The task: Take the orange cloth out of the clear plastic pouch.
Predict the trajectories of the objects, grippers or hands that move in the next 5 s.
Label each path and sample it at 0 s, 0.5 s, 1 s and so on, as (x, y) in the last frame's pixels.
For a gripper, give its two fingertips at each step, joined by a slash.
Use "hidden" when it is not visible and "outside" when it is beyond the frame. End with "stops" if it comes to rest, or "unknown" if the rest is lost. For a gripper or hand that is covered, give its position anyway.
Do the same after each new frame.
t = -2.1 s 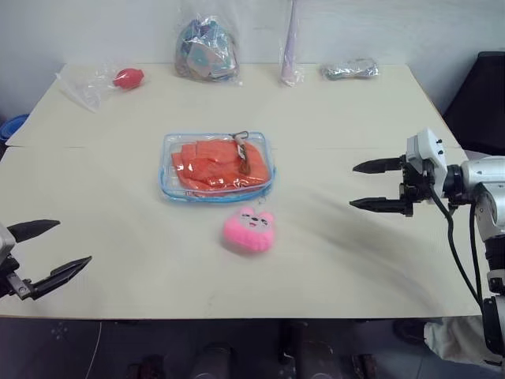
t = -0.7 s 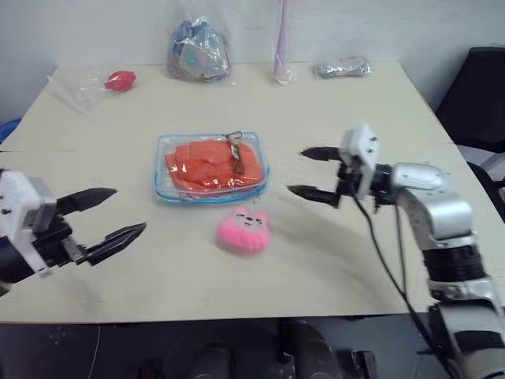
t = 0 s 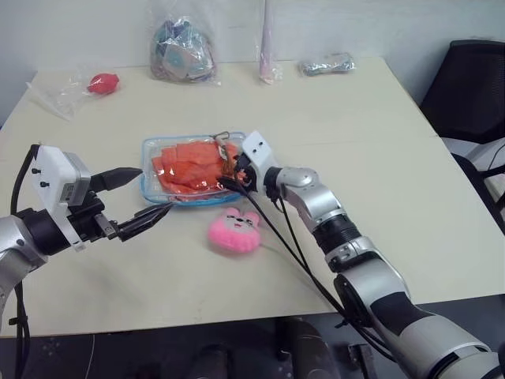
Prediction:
clear plastic pouch with blue trim: (196, 169) (193, 170) (194, 169) (210, 167) (206, 168) (208, 168) (215, 165) (216, 175) (217, 186) (219, 188) (221, 189)
orange cloth: (199, 167) (195, 167) (197, 167) (212, 165) (209, 166) (211, 165) (217, 163) (219, 174) (221, 184) (222, 186) (223, 187)
pink plush charm: (234, 231) (231, 231) (232, 231) (242, 230) (238, 230) (240, 230) (246, 230) (246, 239) (246, 248) (246, 251) (247, 253)
brown strap keychain: (225, 154) (219, 153) (243, 151) (340, 161) (365, 186) (361, 188) hidden hidden (366, 188) stops
left gripper: (144, 171)/(174, 203) (138, 170)/(169, 201) (158, 168)/(186, 201) (223, 154)/(243, 193) (243, 161)/(259, 202) (207, 167)/(223, 205) (159, 163)/(173, 197) (168, 186)/(174, 206) (177, 210)/(176, 214) (176, 219)/(176, 230) (173, 229)/(175, 249)
right gripper: (233, 157)/(216, 179) (226, 163)/(223, 170) (251, 156)/(248, 159) (360, 155)/(358, 160) (388, 185)/(382, 196) (368, 163)/(352, 197) (280, 182)/(279, 226) (288, 188)/(290, 231) (297, 193)/(300, 236) (287, 208)/(290, 249) (274, 222)/(276, 261)

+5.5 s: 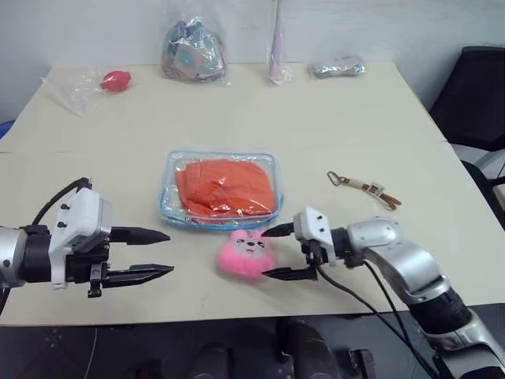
clear plastic pouch with blue trim: (222, 190) (215, 188) (215, 187) (214, 188) (215, 187) (217, 186) (219, 186) (215, 187) (210, 189) (210, 189) (216, 191)
orange cloth: (224, 189) (218, 187) (218, 187) (217, 187) (218, 187) (221, 186) (223, 186) (219, 188) (214, 189) (214, 189) (220, 191)
pink plush charm: (247, 254) (217, 248) (221, 251) (234, 257) (239, 258) (242, 257) (242, 259) (221, 258) (198, 255) (202, 250) (197, 253)
left gripper: (170, 238)/(174, 268) (160, 226)/(167, 255) (177, 235)/(182, 263) (195, 236)/(199, 263) (204, 233)/(207, 261) (223, 237)/(226, 264) (237, 245)/(241, 263) (215, 253)/(220, 260) (192, 250)/(196, 257) (197, 246)/(200, 253) (192, 247)/(195, 255)
right gripper: (260, 235)/(261, 273) (231, 237)/(231, 253) (235, 241)/(234, 258) (242, 238)/(241, 266) (250, 223)/(250, 260) (271, 205)/(271, 245) (284, 197)/(283, 236) (273, 198)/(270, 236) (258, 201)/(257, 232) (249, 213)/(251, 230) (252, 220)/(255, 228)

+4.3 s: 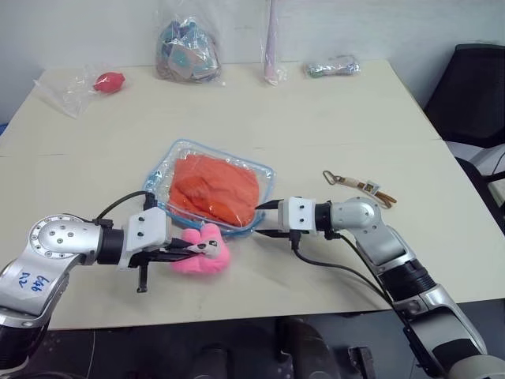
clear plastic pouch with blue trim: (210, 189) (210, 189) (224, 194) (240, 205) (242, 208) (249, 207) (248, 207) (249, 206) (259, 204) (268, 202) (271, 201)
orange cloth: (214, 189) (214, 189) (229, 194) (243, 206) (246, 208) (252, 207) (251, 207) (252, 206) (261, 203) (270, 200) (271, 199)
pink plush charm: (201, 250) (204, 250) (188, 257) (127, 247) (132, 254) (140, 250) (138, 251) (138, 252) (153, 249) (167, 246) (171, 245)
brown strap keychain: (360, 188) (361, 188) (361, 188) (360, 188) (360, 188) (366, 189) (365, 189) (366, 189) (369, 191) stops
left gripper: (196, 246)/(198, 253) (199, 245)/(202, 253) (182, 251)/(186, 258) (120, 239)/(124, 246) (123, 243)/(130, 259) (115, 214)/(127, 253) (179, 198)/(181, 238) (204, 205)/(201, 229) (218, 201)/(218, 211) (231, 194)/(232, 200) (236, 192)/(238, 198)
right gripper: (254, 208)/(254, 231) (242, 219)/(245, 228) (267, 223)/(270, 228) (292, 230)/(296, 234) (292, 221)/(299, 243) (306, 207)/(310, 248) (296, 205)/(296, 251) (293, 205)/(290, 251) (292, 212)/(286, 248) (286, 221)/(284, 235) (286, 215)/(284, 227)

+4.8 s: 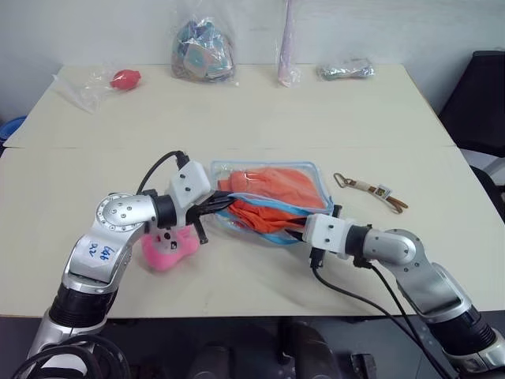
clear plastic pouch with blue trim: (271, 201) (271, 199) (271, 198) (272, 196) (276, 194) (275, 187) (274, 180) (261, 172) (236, 164) (233, 165) (231, 166)
orange cloth: (272, 200) (270, 198) (269, 197) (268, 196) (268, 201) (270, 212) (271, 224) (303, 221) (364, 208) (367, 227) (369, 227)
pink plush charm: (170, 246) (174, 244) (177, 242) (182, 239) (196, 225) (201, 220) (205, 214) (208, 214) (207, 220) (203, 220) (201, 220)
left gripper: (234, 193)/(236, 198) (239, 192)/(241, 198) (242, 191)/(243, 197) (242, 186)/(244, 191) (248, 167)/(252, 172) (243, 165)/(247, 170) (238, 163)/(242, 167) (228, 168)/(234, 177) (212, 180)/(221, 200) (191, 186)/(196, 214) (155, 204)/(159, 231)
right gripper: (286, 220)/(283, 230) (287, 207)/(285, 223) (285, 198)/(283, 216) (278, 197)/(278, 211) (279, 211)/(280, 220) (290, 215)/(288, 228) (302, 219)/(297, 236) (336, 215)/(330, 232) (388, 213)/(385, 222) (398, 238)/(395, 255) (436, 233)/(424, 264)

